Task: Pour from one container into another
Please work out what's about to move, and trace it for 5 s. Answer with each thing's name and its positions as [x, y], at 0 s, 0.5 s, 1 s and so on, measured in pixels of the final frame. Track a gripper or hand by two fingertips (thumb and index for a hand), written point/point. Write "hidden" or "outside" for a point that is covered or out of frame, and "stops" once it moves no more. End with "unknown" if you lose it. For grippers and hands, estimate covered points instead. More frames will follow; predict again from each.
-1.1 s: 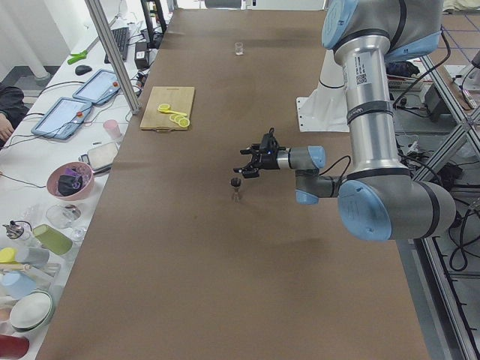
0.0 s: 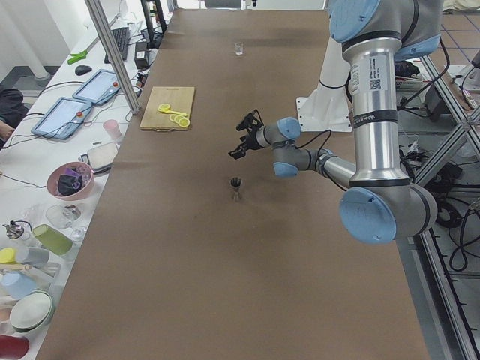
robot's left gripper: [230, 155]/[241, 141] [216, 150]/[228, 137] [197, 153]/[210, 139] [171, 171]/[186, 156] [168, 187]/[183, 169] [179, 221]/[192, 198] [211, 251]/[218, 225] [237, 266]/[240, 239] stops

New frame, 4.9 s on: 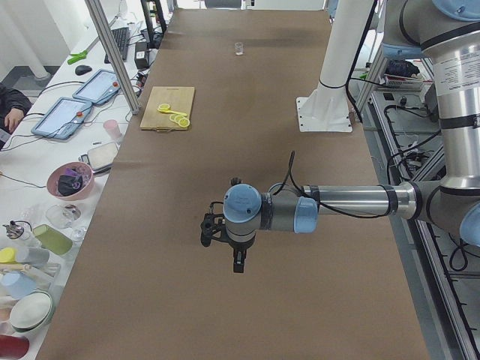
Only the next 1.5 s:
human hand: [6, 125]/[11, 132] [18, 118]/[21, 121] [23, 115]/[25, 116] [23, 115]/[25, 116]

